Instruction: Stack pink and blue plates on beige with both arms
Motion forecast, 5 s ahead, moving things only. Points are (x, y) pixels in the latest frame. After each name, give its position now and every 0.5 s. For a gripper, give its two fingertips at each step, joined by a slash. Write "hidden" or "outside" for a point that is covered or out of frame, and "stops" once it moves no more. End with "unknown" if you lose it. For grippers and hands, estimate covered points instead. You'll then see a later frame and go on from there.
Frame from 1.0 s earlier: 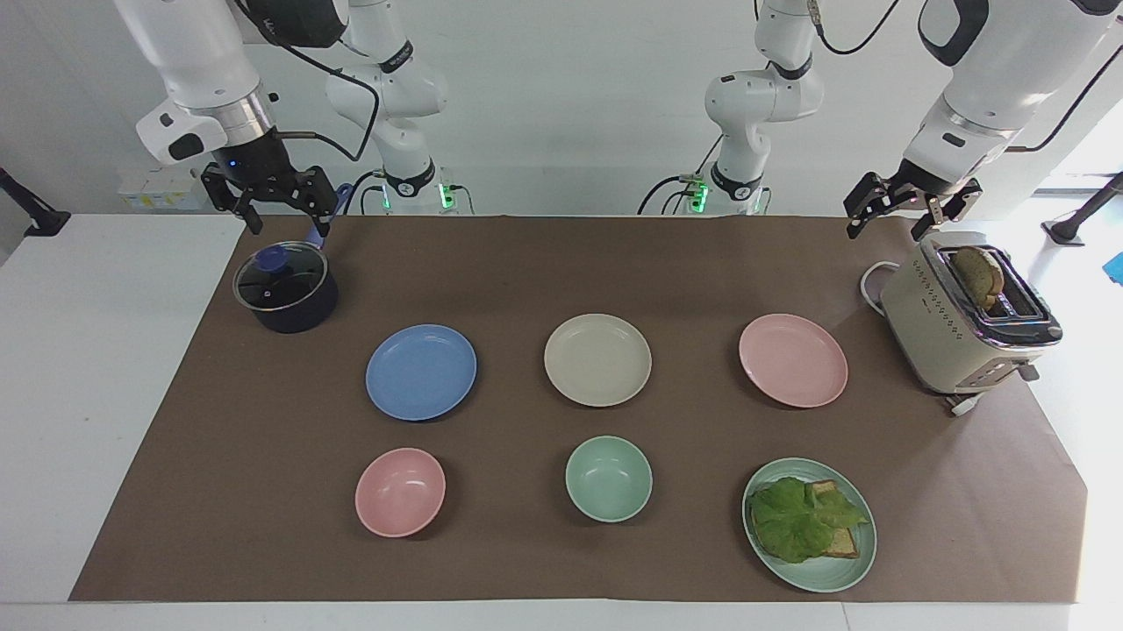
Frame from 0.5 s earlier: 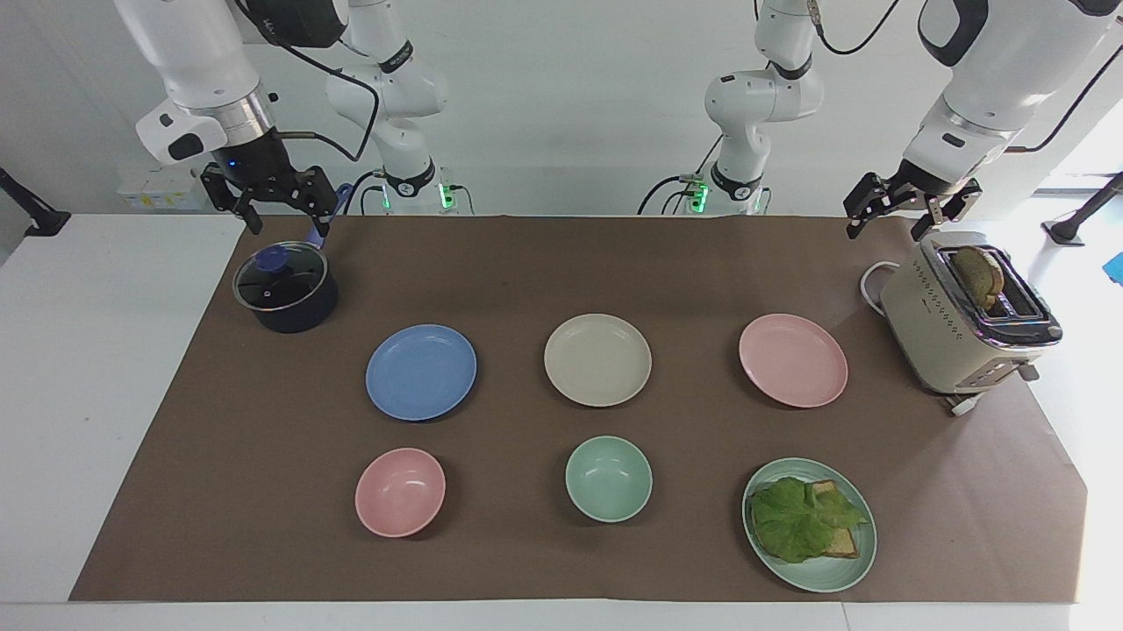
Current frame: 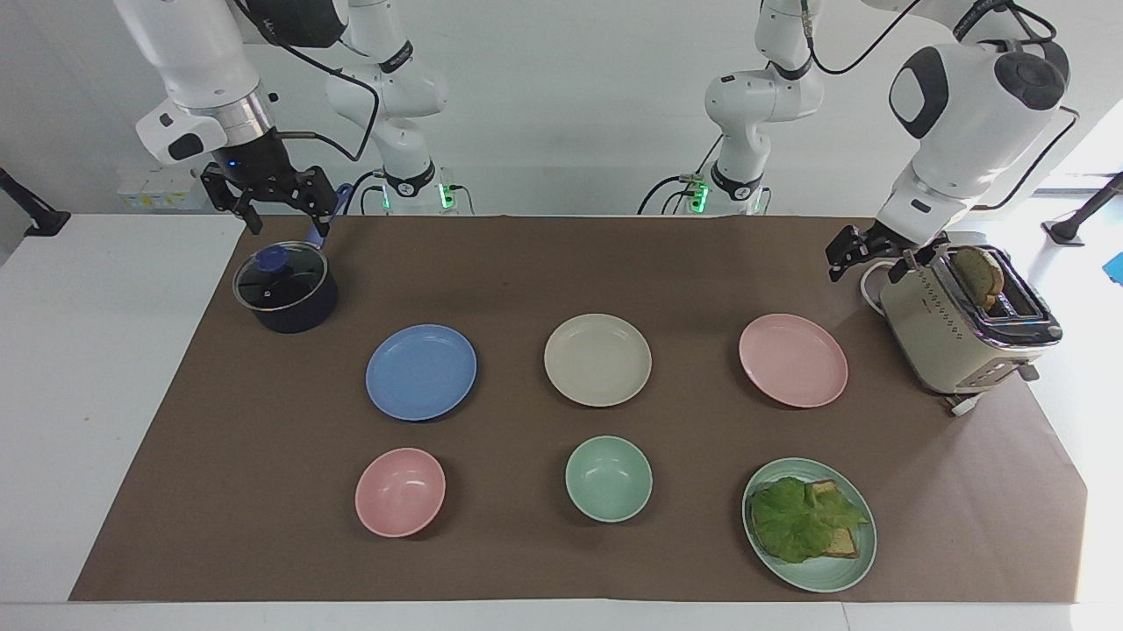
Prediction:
pink plate: (793, 359) (793, 359) (793, 359) (791, 358) (779, 340) (726, 323) (634, 327) (605, 353) stops
robot's left gripper: (838, 276)/(893, 277) (827, 323)/(877, 322) (834, 349)/(877, 344) (821, 349)/(844, 345) (831, 333)/(834, 333) (781, 305)/(783, 304) (681, 316)/(683, 316) (651, 335)/(662, 335) (685, 337)/(729, 332) (809, 340)/(864, 341) (836, 306)/(899, 307)
robot's right gripper: (260, 229)/(322, 232) (260, 229)/(322, 232) (259, 229)/(322, 232) (259, 229)/(321, 232) (259, 229)/(321, 232) (258, 229)/(321, 232) (258, 229)/(321, 232) (256, 230)/(318, 233) (254, 245)/(317, 248) (280, 296)/(339, 299) (323, 357)/(373, 357)

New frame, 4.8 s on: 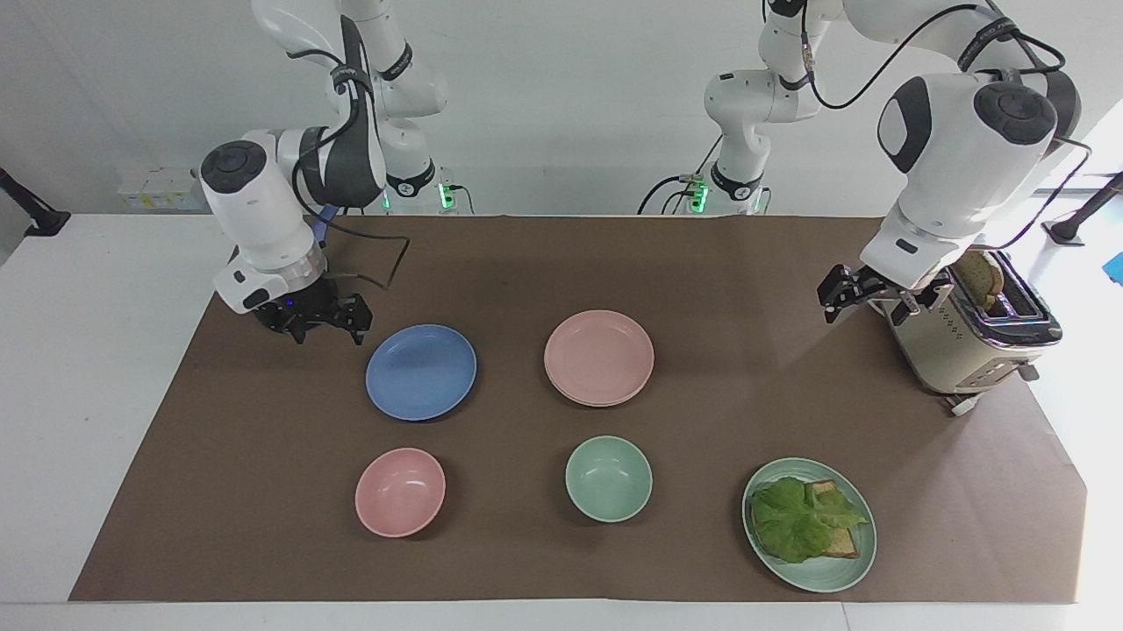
blue plate: (421, 372) (421, 372) (422, 372) (425, 370) (442, 356) (498, 345) (560, 348) (590, 353) (598, 356) stops
robot's left gripper: (833, 318)/(895, 320) (837, 299)/(902, 301) (835, 298)/(899, 300) (871, 300)/(933, 298) stops
robot's right gripper: (302, 337)/(356, 339) (342, 368)/(389, 364) (364, 376)/(387, 372) (373, 374)/(376, 374) (378, 359)/(380, 358) (441, 340)/(443, 340) (510, 336)/(513, 336) (535, 348)/(537, 348) (544, 349)/(548, 349) (526, 349)/(565, 346) (449, 342)/(499, 341)

